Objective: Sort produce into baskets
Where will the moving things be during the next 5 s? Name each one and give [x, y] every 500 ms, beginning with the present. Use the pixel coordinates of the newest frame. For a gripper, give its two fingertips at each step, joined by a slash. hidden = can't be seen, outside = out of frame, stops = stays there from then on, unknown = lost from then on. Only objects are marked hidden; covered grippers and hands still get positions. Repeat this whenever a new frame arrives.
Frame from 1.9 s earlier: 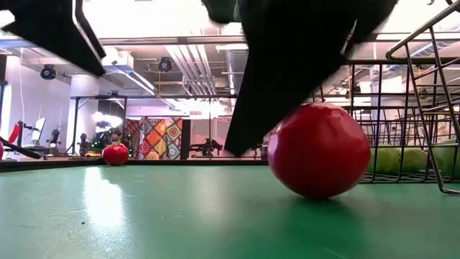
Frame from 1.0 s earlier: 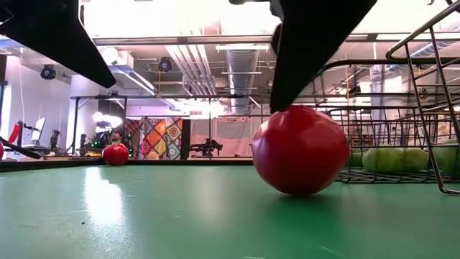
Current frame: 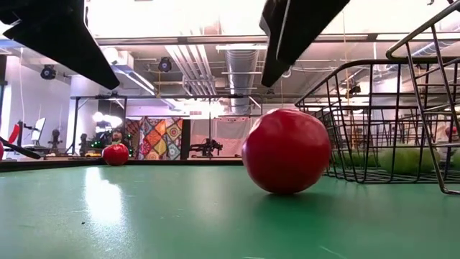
red tomato: [286, 151] [296, 151] [306, 151] [308, 151] hidden hidden hidden hidden hidden hidden hidden
robot's left gripper: [112, 77]/[116, 87] [112, 78]/[117, 87] [118, 80]/[125, 89] [118, 80]/[126, 90] [124, 67]/[136, 68] [145, 14]/outside [158, 25]/[178, 14] [123, 35]/[126, 47] [83, 31]/[52, 29] [104, 77]/[80, 72] [78, 109]/[58, 107]
robot's right gripper: [287, 62]/[269, 88] [316, 119]/[266, 125] [357, 189]/[290, 174] [344, 198]/[290, 181] outside/[317, 18] outside outside outside outside outside outside/[322, 17]

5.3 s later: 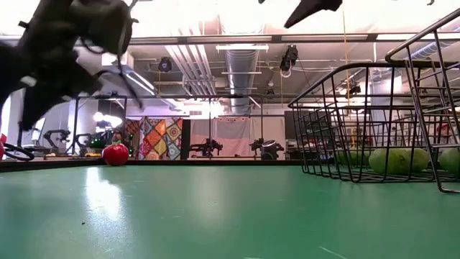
red tomato: [1, 150] [1, 150] [1, 150] [74, 129] [148, 107] [208, 137] [219, 151] [233, 154] [239, 154] [229, 154] [231, 154]
robot's left gripper: [23, 130]/outside outside outside outside [143, 118]/[136, 120] [209, 141]/[221, 136] [214, 160]/[227, 156] [218, 152]/[234, 145] [216, 110]/[230, 98] [200, 77]/[207, 58] [188, 9]/outside
robot's right gripper: [261, 3]/[286, 26] [241, 20]/[267, 41] [238, 18]/[265, 41] [238, 16]/[266, 40] outside/[263, 4] outside outside outside/[290, 5] outside/[288, 11] outside/[280, 18] [233, 35]/[261, 48]

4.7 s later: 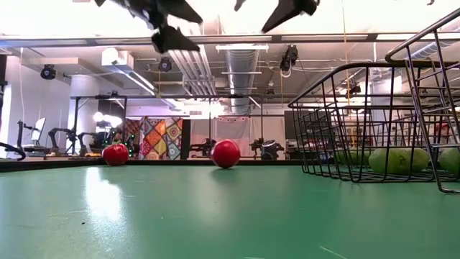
red tomato: [226, 154] [234, 154] [235, 154] [236, 154] [236, 155] [239, 155] hidden hidden hidden hidden hidden
robot's left gripper: [201, 50]/[203, 25] outside outside outside [132, 21]/outside [136, 19]/outside [136, 19]/outside [134, 13]/outside [128, 9]/outside outside outside
robot's right gripper: [237, 9]/[263, 29] [223, 56]/[249, 68] [213, 99]/[240, 109] [225, 129]/[254, 133] [219, 127]/[245, 134] [220, 157]/[247, 160] [222, 158]/[247, 162] [222, 154]/[245, 159] [208, 21]/[234, 47] outside outside

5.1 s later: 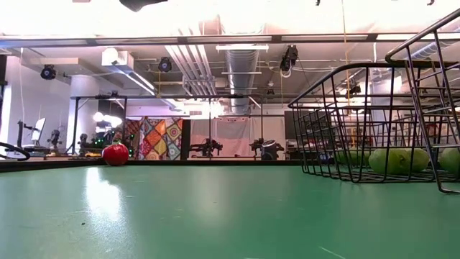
red tomato: [116, 154] [116, 154] [116, 154] [116, 154] [116, 154] [116, 154] [116, 154] [116, 154] [116, 154] [116, 154] [127, 154]
robot's left gripper: outside outside [164, 1]/outside [160, 13]/outside [143, 56]/[121, 32] [143, 72]/[140, 61] [148, 89]/[158, 77] [124, 126]/[143, 126] [110, 140]/[136, 139] [108, 148]/[134, 151] [114, 158]/[139, 163]
robot's right gripper: outside outside outside outside outside/[368, 7] outside/[287, 20] [248, 20]/[272, 43] [247, 22]/[267, 44] [245, 15]/[266, 40] [245, 12]/[265, 38] [245, 1]/[265, 31]

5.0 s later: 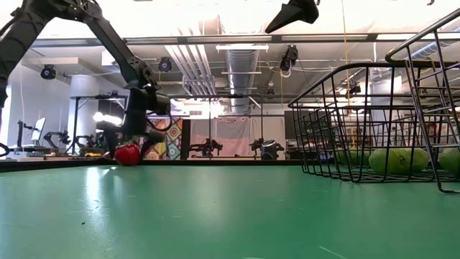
red tomato: [127, 154] [132, 155] [134, 155] [138, 155] [141, 155] [143, 154] [142, 153] [142, 153] [146, 154] [147, 155] [150, 150]
robot's left gripper: [114, 158]/[139, 163] [118, 160]/[142, 165] [121, 162]/[143, 167] [126, 164]/[142, 167] [125, 160]/[138, 164] [119, 160]/[132, 165] [124, 151]/[133, 159] [127, 154]/[134, 162] [136, 157]/[144, 163] [144, 156]/[154, 162] [142, 157]/[150, 162]
robot's right gripper: [245, 1]/[265, 31] [245, 1]/[265, 31] [244, 1]/[265, 31] [244, 1]/[265, 31] [245, 1]/[265, 31] [245, 1]/[265, 31] [244, 2]/[266, 32] [244, 2]/[266, 32] outside/[266, 29] outside/[267, 27] outside/[267, 25]

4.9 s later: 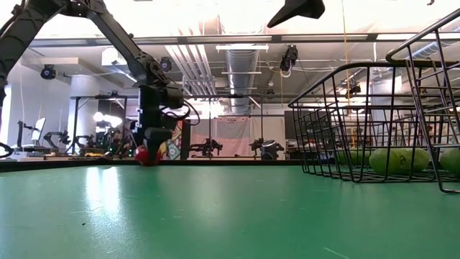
red tomato: [148, 155] [162, 129] [194, 98] [190, 115] [193, 129] [196, 143] [199, 155] [204, 154] [207, 154] hidden hidden
robot's left gripper: [144, 157]/[152, 162] [159, 135]/[167, 134] [195, 110]/[198, 99] [194, 135]/[196, 121] [190, 151]/[194, 141] [162, 120]/[159, 104] [126, 124]/[127, 105] [118, 133]/[122, 114] [119, 133]/[122, 115] [124, 113]/[117, 92] [141, 77]/[134, 49]
robot's right gripper: outside/[267, 25] outside/[266, 25] outside/[264, 21] outside/[271, 22] [245, 11]/[273, 47] [214, 49]/[234, 69] [193, 99]/[210, 107] [192, 143]/[207, 145] [198, 169]/[213, 166] [217, 67]/[231, 82] outside

